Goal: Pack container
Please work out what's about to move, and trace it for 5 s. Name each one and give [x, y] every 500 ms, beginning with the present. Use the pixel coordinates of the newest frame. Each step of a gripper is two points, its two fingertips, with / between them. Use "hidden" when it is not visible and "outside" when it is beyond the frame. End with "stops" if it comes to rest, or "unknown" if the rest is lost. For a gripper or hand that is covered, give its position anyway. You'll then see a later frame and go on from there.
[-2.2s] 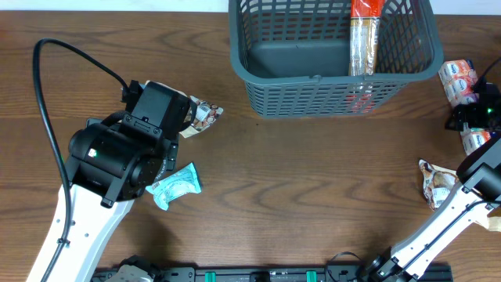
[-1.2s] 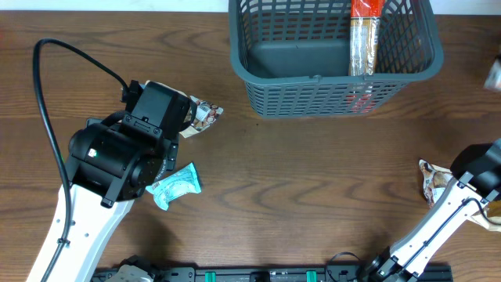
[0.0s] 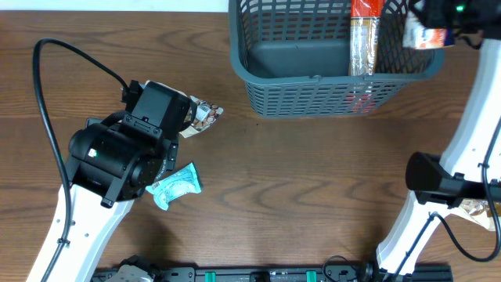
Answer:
colorful tissue multipack: [426, 13] [404, 23] [395, 30] [382, 33] [373, 36] stops
robot's right gripper: [413, 8]/[423, 8] [393, 32]/[401, 32] [384, 40]/[396, 41] [375, 38]/[401, 40] [387, 3]/[421, 7] outside [477, 13]/outside outside outside outside [485, 191]/[477, 231]

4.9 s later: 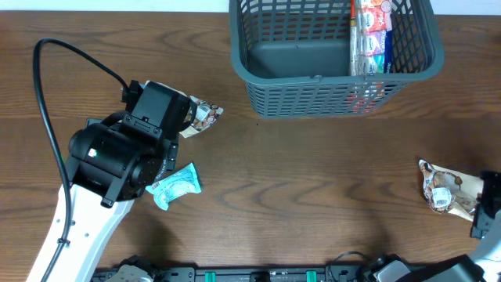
beige and brown snack pouch: [462, 195] [462, 195] [462, 195] [461, 195] [460, 194] [459, 194] [458, 191] [457, 188] [458, 159] [480, 119] [487, 62]
robot's right gripper: [489, 187]/[482, 228] [479, 184]/[472, 222] [481, 188]/[467, 224] [465, 193]/[453, 226] [468, 174]/[459, 209] [467, 178]/[459, 213] [462, 184]/[456, 218] [461, 193]/[459, 207] [453, 177]/[452, 180] [488, 118]/[487, 120] outside

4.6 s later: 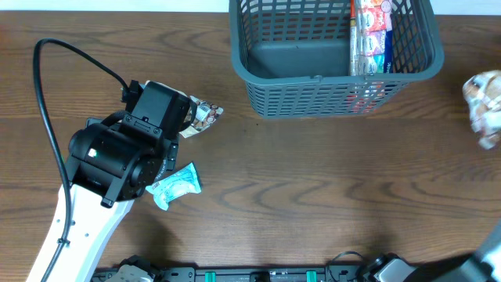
beige and brown snack pouch: [490, 107] [485, 45] [448, 31] [412, 33] [385, 34] [368, 35] [359, 37] [341, 47] [312, 62] [294, 67] [294, 67]
robot's right gripper: outside outside outside outside [379, 26]/[381, 26] [368, 33]/[371, 34] [357, 47]/[372, 49] [349, 48]/[378, 51] [346, 48]/[381, 52] [362, 11]/[402, 16] [414, 4]/[466, 10]

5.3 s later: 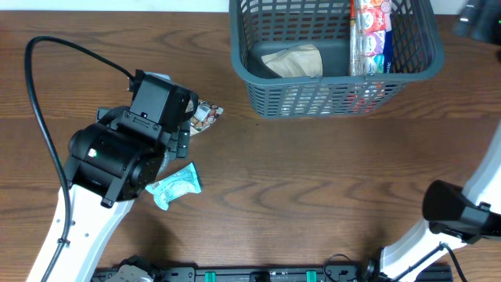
robot's left gripper: [116, 121]/[169, 127] [144, 125]/[194, 132] [120, 106]/[171, 98] [96, 121]/[125, 83] [93, 121]/[133, 99] [135, 124]/[158, 91] [153, 122]/[163, 86] [162, 128]/[171, 94] [164, 130]/[174, 97] [165, 137]/[175, 106] [163, 136]/[172, 106]
robot's right gripper: [473, 16]/outside outside outside outside outside outside outside outside outside stops

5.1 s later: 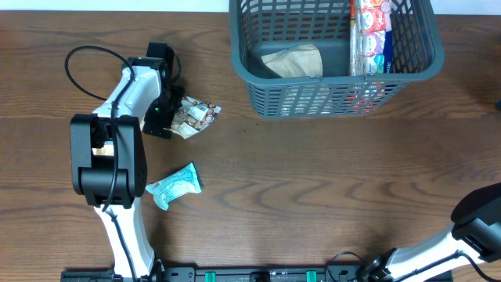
colorful tissue multipack: [373, 37] [373, 37] [373, 37] [373, 37] [373, 37] [373, 37] [373, 37] [373, 37] [373, 37] [373, 37] [361, 38]
beige and brown snack pouch: [294, 67] [294, 67] [294, 67] [294, 67] [294, 67] [294, 67] [294, 67] [294, 67] [294, 67] [312, 66] [311, 67]
beige and brown snack pouch: [175, 112] [173, 118] [175, 115] [198, 65] [250, 38] [271, 17] [281, 28] [287, 35] [288, 33] [284, 56] [278, 61]
robot's left gripper: [163, 136]/[172, 106] [167, 122]/[167, 121] [168, 120]/[168, 120] [186, 45]/[187, 44] [247, 15]/[248, 14] outside [281, 18]/[282, 17] [275, 29]/[280, 27] [270, 33]/[284, 29] [260, 33]/[291, 27] [178, 18]/[230, 2]

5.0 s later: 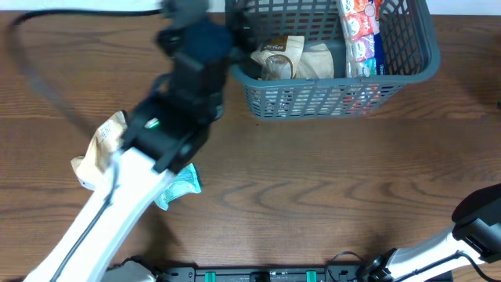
crumpled beige snack pouch: [103, 154] [103, 154] [103, 154] [103, 154] [103, 154] [103, 154] [103, 154] [107, 156] [111, 157] [116, 154] [161, 61]
robot's left gripper: [178, 18]/[230, 2] [127, 47]/[184, 30] [37, 140]/[65, 90] [51, 156]/[61, 111] [71, 155]/[112, 143] [84, 137]/[122, 138] [63, 147]/[104, 141] [83, 160]/[120, 154] [101, 165]/[114, 162] [116, 163]/[117, 162] [160, 61]/[161, 61]

